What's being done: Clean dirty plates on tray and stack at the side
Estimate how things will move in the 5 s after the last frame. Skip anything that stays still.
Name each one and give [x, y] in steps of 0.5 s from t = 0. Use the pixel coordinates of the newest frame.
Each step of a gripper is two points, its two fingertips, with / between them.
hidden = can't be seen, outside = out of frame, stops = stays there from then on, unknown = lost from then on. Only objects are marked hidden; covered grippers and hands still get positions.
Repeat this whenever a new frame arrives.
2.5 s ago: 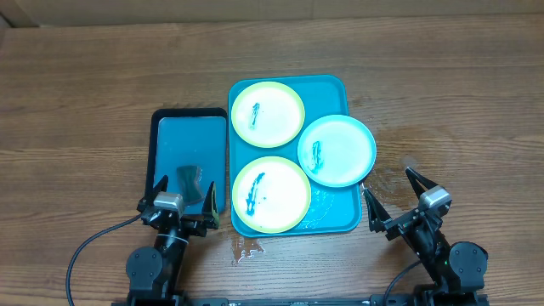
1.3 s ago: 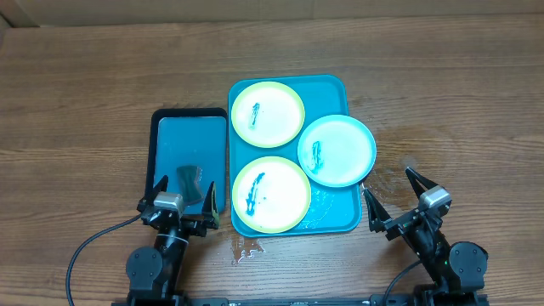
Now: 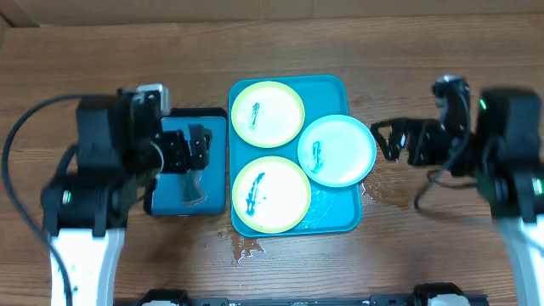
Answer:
yellow plate: [271, 195] [271, 195] [272, 195] [274, 195] [275, 195] [276, 195] [276, 195] [277, 195] [278, 195] [279, 195] [285, 190]
light blue plate: [337, 150] [337, 150] [337, 150] [338, 150] [338, 150] [338, 149] [338, 149] [340, 148] [341, 148] [341, 148] [347, 144]
dark sponge: [190, 184] [190, 184] [190, 184] [190, 185] [190, 186] [194, 187] [200, 190] [222, 177] [256, 169] [265, 192] [266, 185]
robot's left gripper: [162, 138]/[209, 134] [163, 163]/[207, 151] [148, 164]/[192, 148] [160, 171]/[200, 156] [189, 178]/[193, 177] [181, 174]/[207, 166] [201, 188]/[205, 187] [201, 180]/[201, 180] [256, 162]/[256, 162] [258, 187]/[259, 187] [269, 180]/[270, 180]
robot's right gripper: [372, 129]/[411, 128] [308, 173]/[342, 170] [306, 198]/[324, 195] [311, 193]/[313, 193] [313, 192]/[314, 192] [313, 193]/[315, 192] [314, 193]/[315, 192] [315, 193]/[317, 193] [317, 193]/[319, 193] [317, 193]/[319, 193] [322, 193]/[324, 192]

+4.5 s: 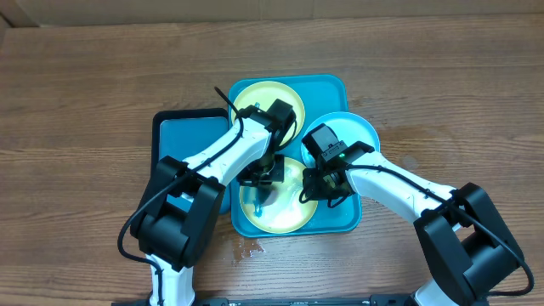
light blue plate: [341, 148] [347, 144] stops
dark sponge: [265, 192] [266, 185] [268, 200] [258, 204] [252, 185] [290, 187] [271, 212] [258, 186] [293, 193] [284, 199] [250, 177]
robot's left gripper: [258, 187]/[259, 187] [269, 180]/[270, 180] [294, 203]/[294, 203] [247, 198]/[248, 198] [251, 179]/[251, 179] [293, 185]/[294, 185] [272, 208]/[272, 208] [248, 176]/[248, 176] [304, 186]/[304, 186] [290, 196]/[290, 196] [250, 166]/[250, 166]

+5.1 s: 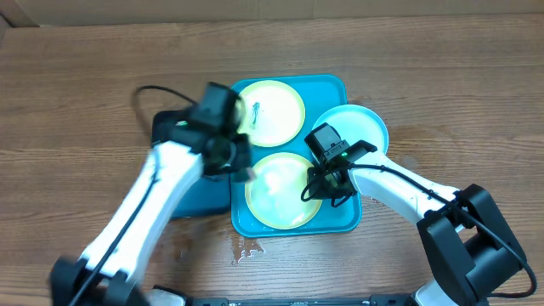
yellow plate: [284, 191] [284, 191] [274, 174] [214, 119] [181, 136] [178, 138] [183, 139] [184, 138] [184, 135] [187, 119] [189, 114]
dark sponge: [243, 171] [195, 180] [193, 176] [193, 176] [193, 176] hidden hidden hidden hidden hidden hidden
robot's left gripper: [237, 161]/[238, 161] [183, 172]/[193, 168] [148, 152]/[192, 135] [131, 142]/[180, 122] [126, 157]/[177, 139] [70, 170]/[123, 137] [73, 168]/[126, 135] [78, 168]/[130, 135] stops
robot's right gripper: [323, 192]/[324, 192] [323, 192]/[323, 192] [322, 169]/[322, 169] [258, 111]/[259, 111] [226, 119]/[226, 119] [226, 125]/[226, 125] [224, 126]/[224, 126] [224, 126]/[224, 126] [225, 125]/[225, 125] [221, 114]/[221, 114] [223, 113]/[223, 112]

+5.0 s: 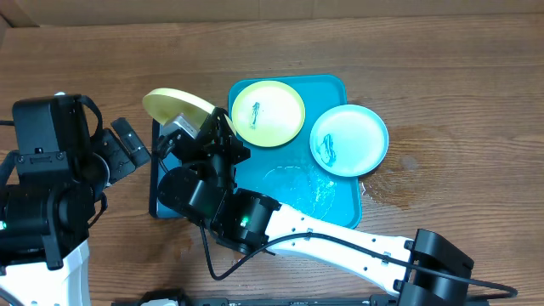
yellow plate: [189, 114] [207, 139] [351, 48] [445, 121] [424, 150] [408, 142] [405, 137] stops
light blue plate: [349, 140] [349, 140] [349, 140] [349, 140] [349, 140] [349, 140] [349, 137] [335, 147] [313, 168] [303, 178] [303, 178]
robot's left gripper: [78, 171]/[130, 139] [78, 172]/[130, 139] [78, 172]/[130, 139] [78, 172]/[130, 139] [78, 172]/[130, 139] [78, 171]/[130, 138] [78, 171]/[130, 138] [89, 168]/[140, 139] [117, 157]/[166, 140] [160, 174]/[188, 164] [192, 185]/[198, 183]
robot's right gripper: [223, 113]/[223, 112] [250, 124]/[250, 124] [387, 77]/[387, 77] [485, 180]/[485, 180] [431, 184]/[433, 186] [399, 134]/[417, 145] [379, 135]/[394, 139] [386, 158]/[386, 158] [336, 177]/[345, 177] [346, 162]/[356, 163] [349, 165]/[359, 165]

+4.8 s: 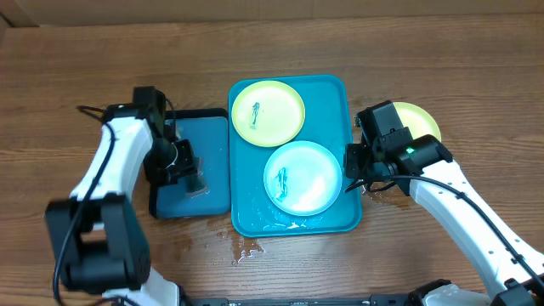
dark sponge: [193, 176] [195, 180] [190, 166] [193, 177] [194, 181] [193, 182] [199, 139] [260, 150] [272, 163] [294, 170] [286, 185]
robot's left gripper: [179, 182]/[196, 175] [195, 186]/[195, 186] [189, 167]/[189, 167] [183, 183]/[198, 178] [189, 180]/[193, 179] [186, 170]/[186, 170] [192, 126]/[192, 126] [263, 139]/[264, 139] [273, 155]/[273, 155] [298, 166]/[298, 166] [295, 186]/[295, 186]
robot's right gripper: [349, 164]/[359, 165] [349, 165]/[359, 165] [349, 166]/[359, 166] [349, 166]/[359, 166] [349, 165]/[363, 165] [345, 170]/[360, 171] [337, 175]/[338, 175] [337, 178]/[337, 178] [338, 180]/[338, 180] stops

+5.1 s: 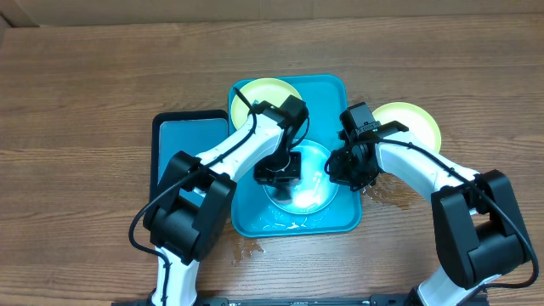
light blue plate: [300, 177] [298, 175] [299, 175] [299, 176] [298, 175] [297, 176] [295, 178] [297, 172] [299, 157] [244, 139] [198, 132]
dark sponge: [282, 189] [279, 168] [320, 184] [285, 192] [265, 161] [283, 173] [250, 177] [217, 169] [202, 171] [196, 172] hidden
robot's left gripper: [280, 187]/[280, 187] [281, 164]/[281, 164] [326, 182]/[326, 182] [281, 191]/[281, 191] [263, 154]/[263, 154] [280, 179]/[280, 179] [251, 175]/[251, 175] [183, 155]/[184, 155] [175, 177]/[194, 168] [121, 132]/[160, 111] [105, 141]/[159, 120]
robot's right gripper: [339, 182]/[339, 182] [336, 182]/[336, 182] [337, 183]/[338, 183] [337, 183]/[337, 183] [336, 183]/[337, 183] [336, 183]/[336, 183] [333, 184]/[334, 184] [334, 184]/[334, 184] [344, 179]/[344, 179] [277, 116]/[277, 116] [246, 126]/[246, 126]

